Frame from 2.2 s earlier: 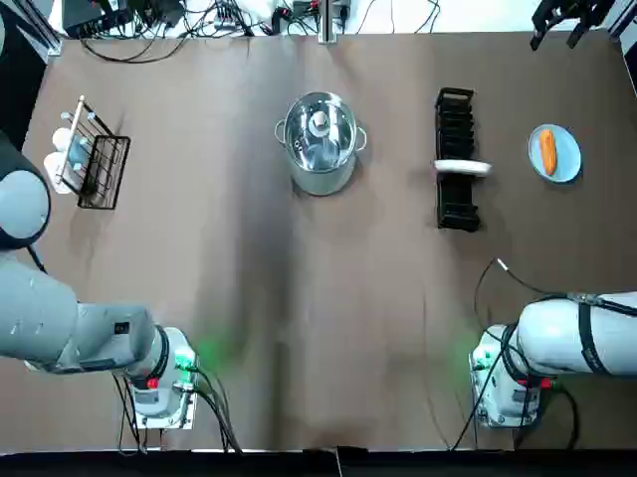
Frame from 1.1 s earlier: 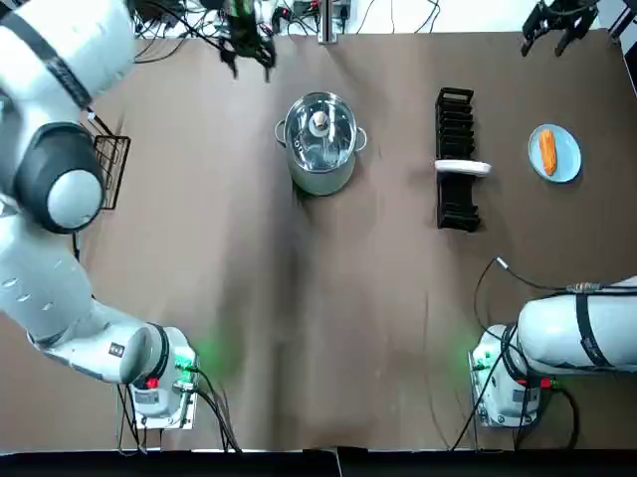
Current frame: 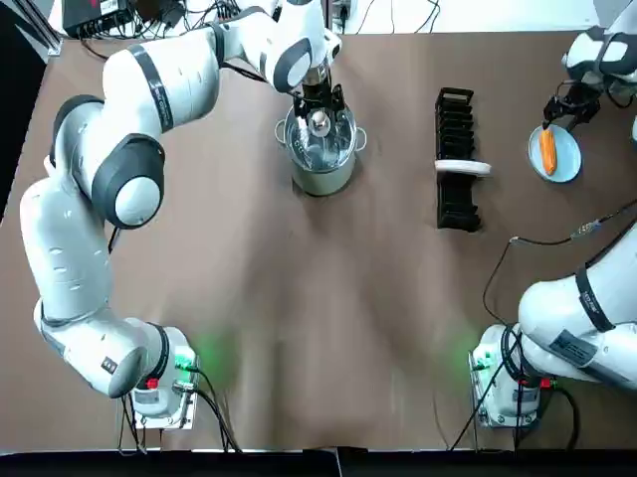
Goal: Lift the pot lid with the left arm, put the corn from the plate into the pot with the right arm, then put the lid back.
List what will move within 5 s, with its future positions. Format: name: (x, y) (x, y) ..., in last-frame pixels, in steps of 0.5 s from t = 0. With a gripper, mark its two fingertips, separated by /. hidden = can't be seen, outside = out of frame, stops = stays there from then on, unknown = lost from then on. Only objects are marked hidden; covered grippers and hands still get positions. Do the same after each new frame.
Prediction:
glass pot lid with metal knob: (320, 132) (320, 132) (320, 132) (299, 103) (241, 75) (204, 76) (201, 82) (198, 86) (199, 86) (201, 86) (206, 82)
orange corn cob: (547, 151) (547, 151) (549, 152) (551, 147) (535, 113) (481, 94) (405, 114) (338, 130) (318, 134) (319, 143) (317, 147)
left gripper: (304, 123)/(336, 120) (308, 124)/(333, 122) (310, 121)/(330, 119) (289, 90)/(307, 87) (230, 60)/(248, 56) (191, 61)/(209, 58) (188, 68)/(206, 64) (185, 73)/(203, 69) (186, 73)/(203, 69) (188, 73)/(205, 69) (193, 69)/(211, 65)
right gripper: (544, 129)/(568, 132) (543, 145)/(563, 147) (544, 151)/(560, 151) (546, 148)/(560, 146) (530, 115)/(544, 110) (475, 94)/(491, 89) (398, 110)/(414, 107) (330, 123)/(348, 123) (311, 128)/(327, 130) (312, 140)/(327, 141) (308, 145)/(326, 146)

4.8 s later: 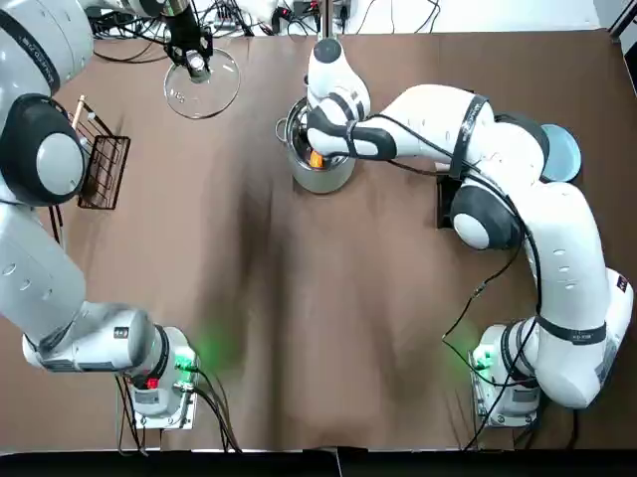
glass pot lid with metal knob: (202, 83) (213, 79) (226, 78) (245, 80) (267, 88) (291, 101) (318, 125) stops
left gripper: (189, 71)/(207, 67) (200, 66)/(218, 63) (213, 65)/(231, 61) (233, 67)/(250, 64) (255, 76)/(273, 73) (279, 88)/(297, 86) (308, 113)/(325, 111) (313, 119)/(330, 118) stops
right gripper: (310, 144)/(324, 145) (306, 145)/(329, 146) (304, 142)/(331, 144) (305, 129)/(335, 132) (348, 89)/(374, 91) (408, 44)/(430, 45) (490, 8)/(518, 8) (510, 14)/(540, 15) (514, 14)/(552, 14) (523, 28)/(564, 27) (524, 39)/(564, 37)

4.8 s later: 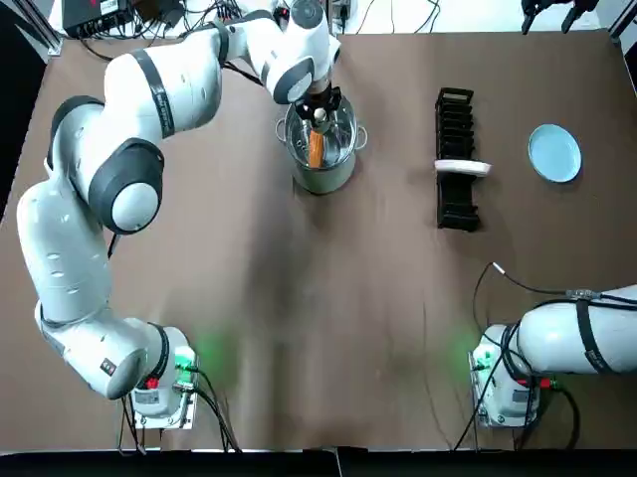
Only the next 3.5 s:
right gripper: (525, 35)/(564, 33) (524, 45)/(564, 43) (526, 44)/(566, 42) (525, 30)/(564, 30) (524, 16)/(561, 19) (540, 25)/(578, 28) (556, 34)/(594, 38) (567, 40)/(605, 44)

